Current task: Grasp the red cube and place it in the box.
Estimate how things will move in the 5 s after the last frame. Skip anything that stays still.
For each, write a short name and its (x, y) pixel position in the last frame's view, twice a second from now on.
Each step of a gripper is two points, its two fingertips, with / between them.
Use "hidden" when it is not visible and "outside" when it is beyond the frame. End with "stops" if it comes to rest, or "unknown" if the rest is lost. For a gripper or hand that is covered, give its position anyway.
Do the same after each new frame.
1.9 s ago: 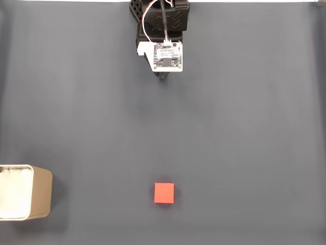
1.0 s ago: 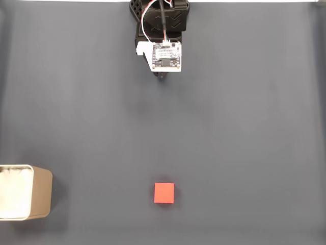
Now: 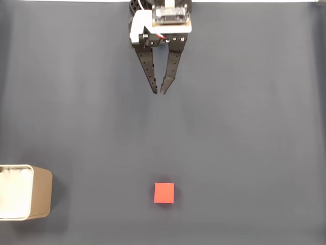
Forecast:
black robot gripper: (156, 93)/(162, 94) (156, 105)/(163, 106) (158, 120)/(166, 121) (157, 129)/(179, 132) (158, 144)/(187, 146) (156, 159)/(190, 160) (153, 167)/(192, 167) (151, 175)/(192, 175) (151, 183)/(192, 183) (152, 190)/(192, 190) (151, 194)/(192, 194)

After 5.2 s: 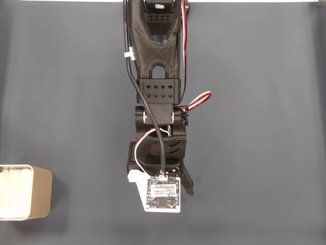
red cube: hidden hidden hidden hidden hidden hidden hidden (119, 192) (90, 195) (62, 198) (33, 199)
black robot gripper: (151, 195)/(192, 195) (152, 197)/(191, 198) (152, 197)/(180, 199) (153, 197)/(177, 199) (151, 197)/(173, 199) (137, 196)/(161, 199) (123, 195)/(149, 199) (106, 194)/(133, 200) (77, 194)/(104, 204) (49, 194)/(76, 209) (21, 193)/(46, 211)

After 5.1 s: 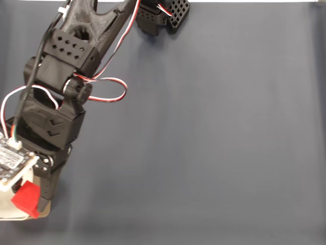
red cube: (28, 199) (7, 197) (1, 194) hidden hidden (16, 188) stops
black robot gripper: (15, 193)/(40, 212) (0, 190)/(17, 211) (0, 186)/(5, 208) (0, 181)/(1, 203) (0, 179)/(0, 201) (0, 180)/(32, 204) (0, 180)/(54, 206) (0, 180)/(51, 207) (47, 163)/(83, 182) (124, 134)/(139, 140) (158, 101)/(163, 103)

